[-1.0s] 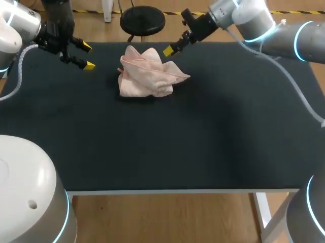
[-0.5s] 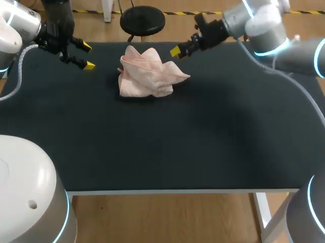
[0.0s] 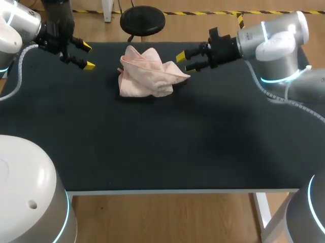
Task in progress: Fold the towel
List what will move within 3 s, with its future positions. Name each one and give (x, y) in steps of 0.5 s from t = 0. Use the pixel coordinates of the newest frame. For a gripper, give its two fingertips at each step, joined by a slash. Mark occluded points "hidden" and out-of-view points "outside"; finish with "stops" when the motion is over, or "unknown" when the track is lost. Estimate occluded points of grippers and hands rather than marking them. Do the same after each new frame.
pink towel: (150, 74) (150, 74) (150, 74) (150, 74) (149, 74) (146, 74) (142, 75)
robot's right gripper: (176, 61)/(184, 69) (175, 61)/(183, 76) (172, 66)/(178, 83) (177, 66)/(182, 84) (173, 71)/(176, 82) (168, 74)/(168, 74) (146, 65)/(147, 65)

